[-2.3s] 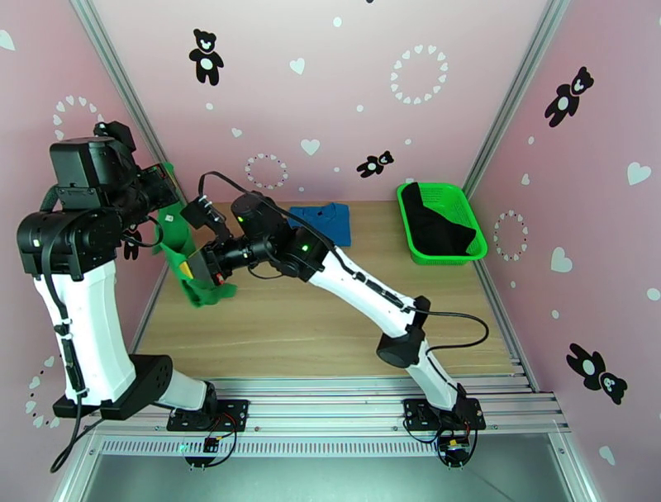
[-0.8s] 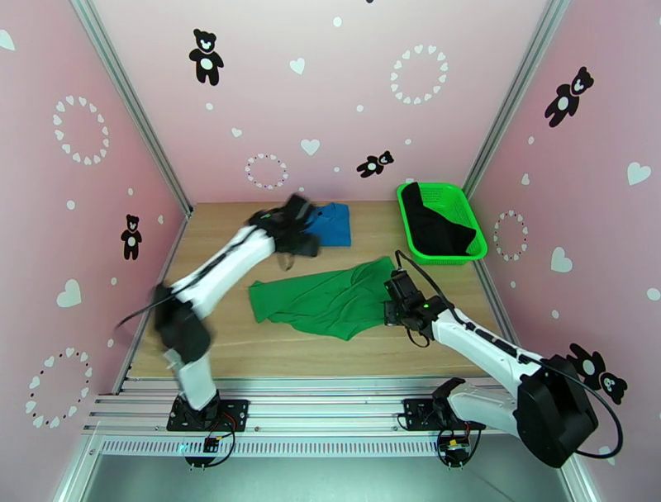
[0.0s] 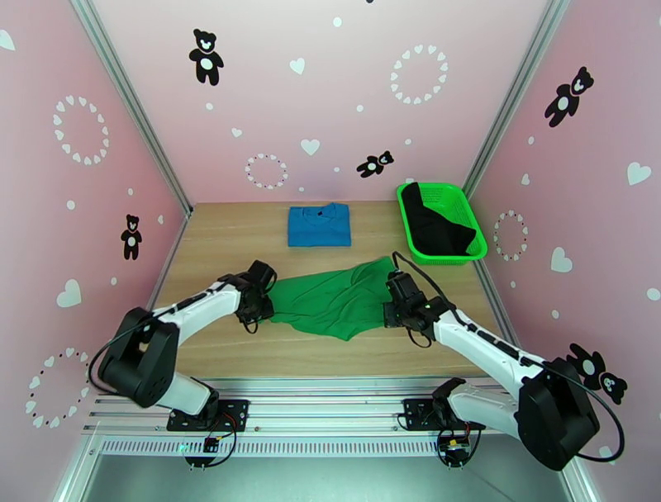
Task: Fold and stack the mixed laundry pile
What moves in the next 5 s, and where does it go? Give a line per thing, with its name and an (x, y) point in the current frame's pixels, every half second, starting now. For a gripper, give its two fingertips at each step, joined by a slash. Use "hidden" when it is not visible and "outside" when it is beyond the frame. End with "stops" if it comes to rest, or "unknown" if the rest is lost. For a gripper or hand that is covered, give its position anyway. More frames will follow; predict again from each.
green sleeveless shirt: (326, 299) (327, 296) (324, 293) (326, 293) (330, 289) (333, 285) (336, 283) stops
left gripper: (260, 316)/(268, 310) (272, 279)/(276, 277) (272, 251)/(281, 249) (264, 276)/(279, 274) (269, 273)/(280, 271) (275, 269)/(282, 268) (280, 263)/(284, 263) (281, 254)/(287, 253) (288, 246)/(297, 246) (288, 242)/(299, 241) (283, 239)/(292, 236)

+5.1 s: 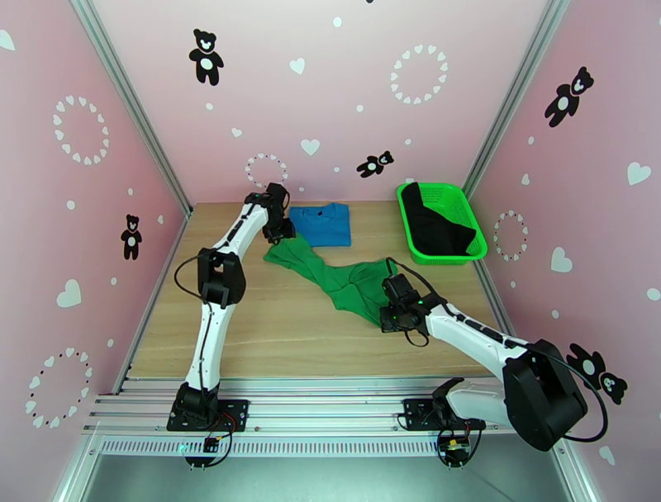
green sleeveless shirt: (337, 279) (337, 280) (337, 279) (337, 279) (331, 265) (325, 233) (323, 195) (315, 259) (312, 296) (314, 302) (314, 304)
left gripper: (282, 239)/(290, 235) (283, 242)/(291, 239) (284, 243)/(290, 241) (285, 238)/(288, 237) (260, 205)/(263, 207) (238, 176)/(240, 179) (229, 161)/(230, 164) (232, 275)/(233, 278) (229, 324)/(230, 327) (229, 335)/(230, 338) (229, 337)/(230, 340)
right gripper: (384, 322)/(386, 325) (384, 322)/(386, 325) (384, 322)/(386, 325) (385, 322)/(388, 325) (400, 283)/(402, 286) (406, 231)/(408, 234) (400, 186)/(402, 190) (385, 282)/(387, 285) (382, 331)/(384, 336) (386, 335)/(388, 344) (369, 341)/(374, 349)

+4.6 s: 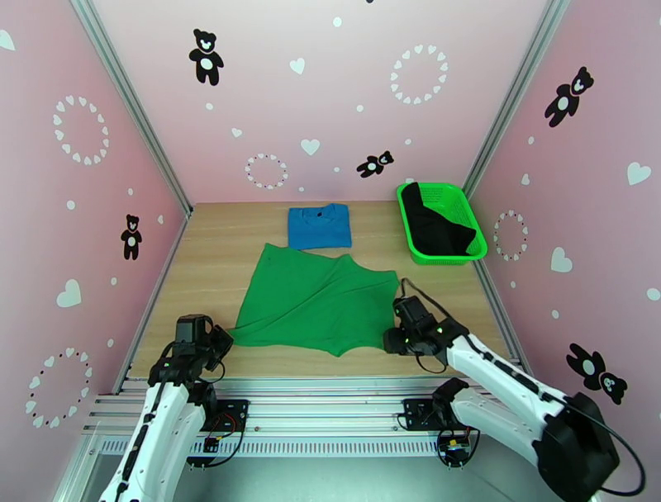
left gripper: (229, 337)/(230, 340) (229, 337)/(230, 340) (229, 337)/(230, 340) (230, 335)/(231, 338) (233, 323)/(234, 326) (235, 312)/(236, 315) (240, 289)/(244, 295) (246, 283)/(254, 286) (248, 312)/(256, 304) (253, 310)/(259, 305) (256, 304)/(259, 302)
right gripper: (386, 336)/(388, 346) (365, 342)/(370, 350) (344, 348)/(351, 354) (328, 352)/(337, 356) (333, 346)/(340, 349) (338, 339)/(342, 342) (341, 330)/(346, 330) (344, 323)/(354, 320) (350, 323)/(361, 321) (354, 327)/(363, 325) (356, 328)/(360, 327)

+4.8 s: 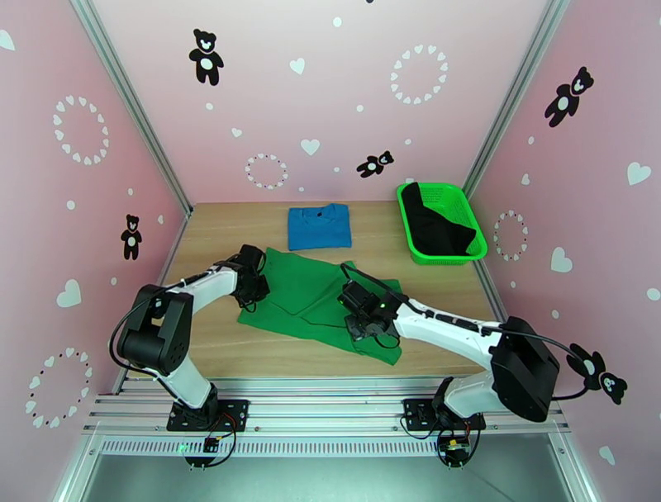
left gripper: (257, 299)/(260, 296) (254, 312)/(257, 310) (245, 320)/(248, 318) (243, 272)/(253, 264) (248, 271)/(257, 265) (249, 270)/(256, 266) (249, 270)/(255, 267) (250, 269)/(253, 267) (248, 270)/(251, 268) (245, 279)/(248, 277) (247, 300)/(251, 297)
right gripper: (355, 328)/(359, 327) (357, 327)/(362, 326) (359, 322)/(364, 321) (350, 292)/(362, 289) (344, 291)/(355, 288) (341, 281)/(349, 279) (338, 271)/(343, 270) (337, 264)/(340, 264) (338, 265)/(341, 264) (340, 273)/(343, 272) (340, 293)/(344, 294)

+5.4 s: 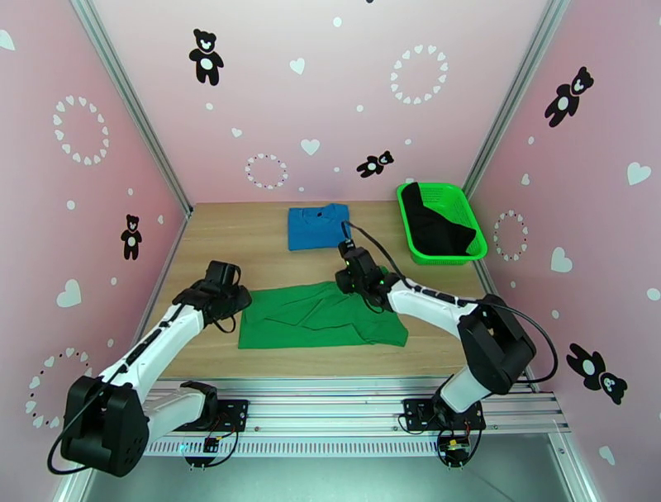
green sleeveless shirt: (321, 314) (321, 314) (323, 311) (326, 302) (330, 294) (333, 289) (333, 289) (333, 289) (332, 289) (335, 286) (343, 280)
left gripper: (243, 307)/(251, 297) (245, 309)/(254, 301) (247, 309)/(256, 301) (247, 304)/(256, 296) (247, 299)/(255, 290) (248, 296)/(256, 288) (250, 298)/(258, 291) (253, 298)/(258, 294) (255, 296)/(258, 294) (262, 284)/(265, 282) (283, 267)/(287, 265)
right gripper: (339, 281)/(346, 290) (337, 295)/(345, 301) (340, 298)/(349, 300) (350, 283)/(359, 285) (360, 268)/(370, 269) (346, 275)/(355, 276) (294, 313)/(304, 318) (263, 336)/(271, 342) (263, 335)/(268, 338) (270, 327)/(273, 329) (292, 314)/(295, 315)

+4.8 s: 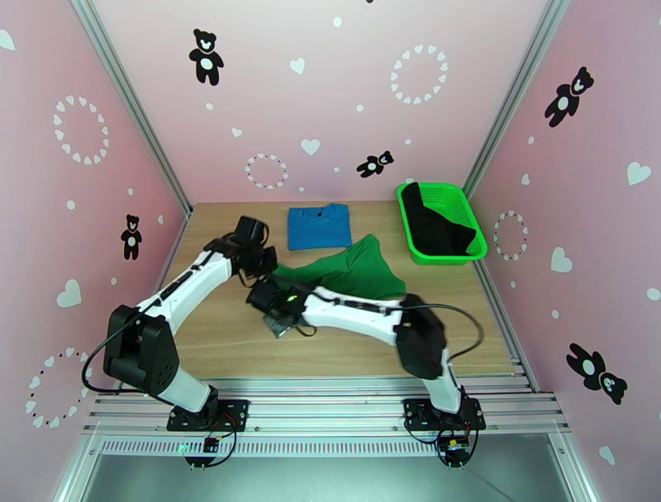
green sleeveless shirt: (341, 281) (346, 279) (350, 278) (350, 278) (350, 278) (350, 278) (350, 278) (351, 281) (352, 291) stops
left gripper: (272, 269)/(275, 267) (301, 263)/(305, 262) (324, 261)/(328, 260) (317, 269)/(323, 268) (310, 278)/(318, 277) (304, 281)/(314, 280) (303, 280)/(313, 279) (310, 288)/(314, 287) (307, 275)/(313, 274) (302, 279)/(314, 280) (313, 303)/(323, 302)
right gripper: (279, 316)/(282, 318) (311, 310)/(315, 311) (337, 306)/(341, 306) (338, 304)/(345, 304) (339, 303)/(348, 303) (341, 300)/(351, 300) (346, 295)/(355, 294) (355, 296)/(359, 296) (349, 307)/(355, 307) (349, 266)/(360, 266) (351, 265)/(361, 265)

